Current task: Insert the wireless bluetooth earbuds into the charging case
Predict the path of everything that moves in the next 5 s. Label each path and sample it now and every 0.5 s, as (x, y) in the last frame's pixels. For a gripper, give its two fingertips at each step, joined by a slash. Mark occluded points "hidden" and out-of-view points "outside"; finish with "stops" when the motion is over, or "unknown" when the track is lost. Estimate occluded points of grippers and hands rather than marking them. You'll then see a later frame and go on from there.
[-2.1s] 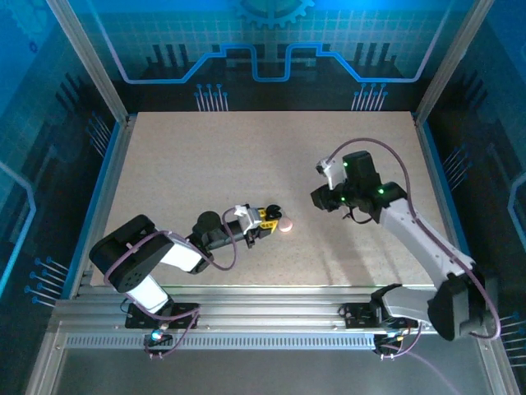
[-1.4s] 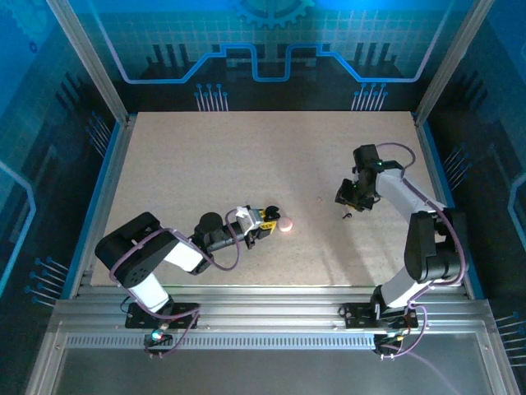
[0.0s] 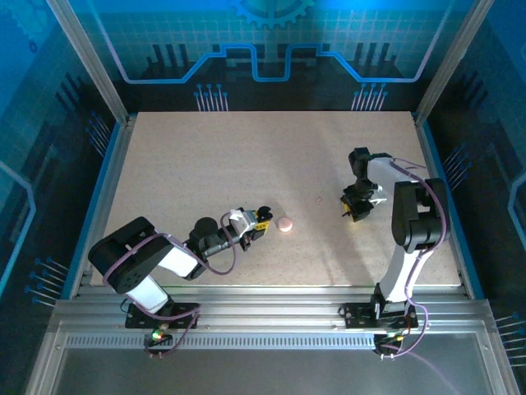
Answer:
black charging case: (265, 215) (265, 215) (268, 215) (271, 214) (274, 212) (276, 208) (276, 204) (275, 202) stops
robot's left gripper: (265, 217)/(268, 221) (265, 217)/(268, 222) (268, 217)/(270, 222) (272, 216)/(274, 220) (274, 213)/(277, 218) (276, 211)/(278, 215) (276, 207)/(279, 212) (276, 204)/(279, 208) stops
robot's right gripper: (348, 211)/(353, 219) (348, 212)/(351, 216) (351, 210)/(353, 212) (324, 198)/(326, 200) (311, 191)/(314, 193) (295, 187)/(298, 188) (288, 193)/(291, 194) (283, 195)/(286, 196) stops

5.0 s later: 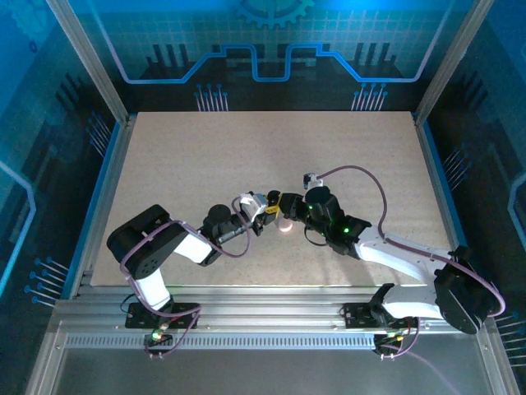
black charging case: (274, 198) (274, 198) (275, 198) (277, 201) (278, 203) (279, 203) (279, 203) (279, 202) (280, 204) stops
robot's left gripper: (275, 201)/(279, 205) (276, 202)/(279, 206) (277, 201)/(280, 205) (278, 204)/(281, 209) (279, 205)/(281, 210) (280, 206)/(282, 211) (280, 206)/(282, 211) (280, 204)/(282, 210) (282, 208)/(284, 213) stops
robot's right gripper: (282, 197)/(285, 198) (279, 199)/(284, 201) (284, 193)/(293, 192) (289, 200)/(300, 193) (294, 205)/(307, 190) (286, 213)/(296, 197) (285, 207)/(294, 193) (290, 203)/(299, 190) (292, 215)/(298, 193) (285, 216)/(285, 194) (287, 221)/(285, 203)

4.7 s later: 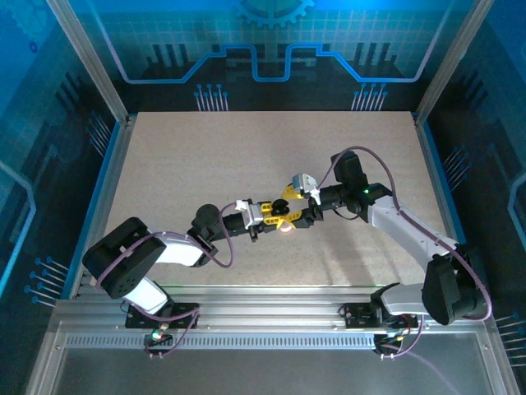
black charging case: (280, 207) (280, 209) (280, 211) (282, 211) (288, 206) (311, 193) (330, 189) (337, 191) (341, 192) stops
robot's left gripper: (282, 210)/(284, 216) (282, 210)/(284, 216) (282, 211)/(284, 218) (283, 212)/(284, 218) (279, 202)/(286, 224) (272, 199)/(284, 221) (267, 196)/(282, 217) (267, 196)/(281, 216) (268, 197)/(281, 217) (268, 197)/(281, 216) (258, 201)/(273, 216)
robot's right gripper: (284, 218)/(282, 199) (294, 226)/(294, 209) (291, 219)/(291, 205) (286, 216)/(286, 209) (289, 210)/(289, 208) (314, 192)/(315, 191) (335, 186)/(337, 185) (343, 191)/(345, 190) (344, 193)/(350, 192) (346, 192)/(354, 191) (338, 185)/(350, 181)

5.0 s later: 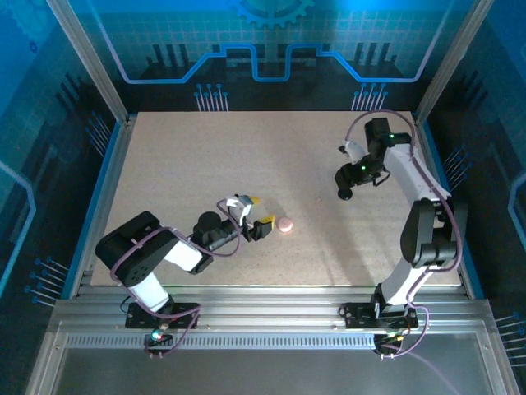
pink charging case: (284, 225) (284, 225) (284, 225) (284, 225) (284, 225) (284, 225) (284, 225) (284, 225) (284, 224) (288, 221) (295, 215)
robot's left gripper: (259, 201)/(273, 216) (247, 213)/(261, 219) (248, 208)/(262, 212) (256, 197)/(271, 212) (278, 207)/(283, 229) (281, 214)/(281, 237) (282, 215)/(282, 237) (282, 216)/(283, 233) (282, 218)/(282, 230) (286, 217)/(289, 229) (292, 210)/(297, 222)
robot's right gripper: (339, 185)/(351, 181) (303, 208)/(318, 204) (301, 211)/(318, 212) (309, 210)/(324, 213) (317, 212)/(331, 216) (318, 213)/(331, 217) (325, 214)/(338, 219) (327, 214)/(339, 219) (326, 217)/(338, 221) (319, 217)/(329, 221) (316, 212)/(325, 215)

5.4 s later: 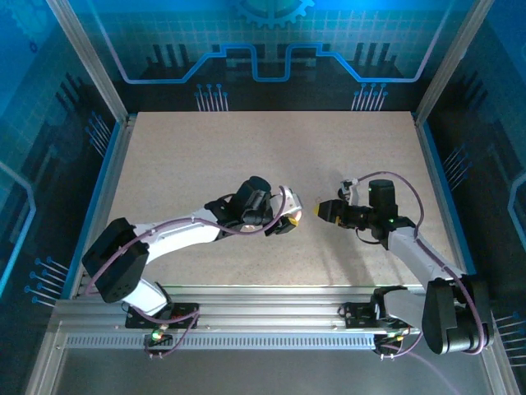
robot's left gripper: (291, 209)/(295, 221) (290, 208)/(294, 221) (292, 209)/(296, 222) (293, 209)/(297, 222) (293, 208)/(298, 221) (292, 201)/(300, 224) (290, 197)/(300, 223) (281, 195)/(291, 220) (266, 194)/(277, 217) (262, 198)/(270, 218) (263, 206)/(267, 227)
robot's right gripper: (314, 209)/(322, 213) (305, 210)/(312, 212) (303, 208)/(309, 210) (297, 213)/(303, 214) (297, 213)/(300, 213) (298, 214)/(300, 214) (299, 215)/(301, 215) (299, 212)/(302, 211) (300, 211)/(302, 209) (298, 207)/(299, 203) (292, 207)/(292, 204)

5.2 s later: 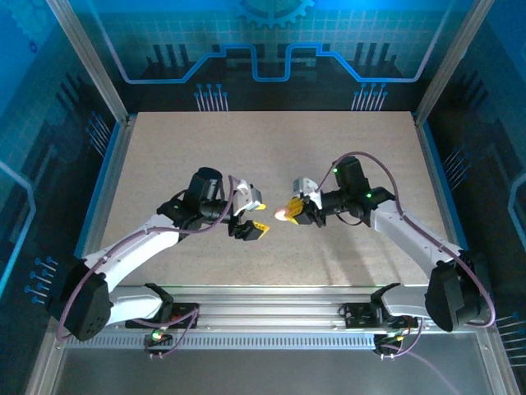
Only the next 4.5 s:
pink charging case: (284, 214) (276, 221) (275, 220) (276, 219) (277, 218) (265, 211) (242, 202) (220, 192) (202, 190) (191, 192)
robot's left gripper: (265, 208)/(268, 228) (271, 214)/(272, 232) (273, 219)/(273, 230) (273, 222)/(274, 227) (273, 218)/(274, 223) (275, 220)/(275, 225) (266, 219)/(268, 224) (233, 202)/(236, 205) (197, 193)/(201, 194) (191, 197)/(196, 198)
robot's right gripper: (287, 215)/(287, 211) (281, 222)/(281, 218) (279, 222)/(279, 218) (280, 224)/(278, 217) (281, 217)/(281, 207) (290, 202)/(292, 191) (285, 218)/(288, 207) (277, 215)/(284, 210) (254, 214)/(262, 208) (243, 220)/(250, 213)

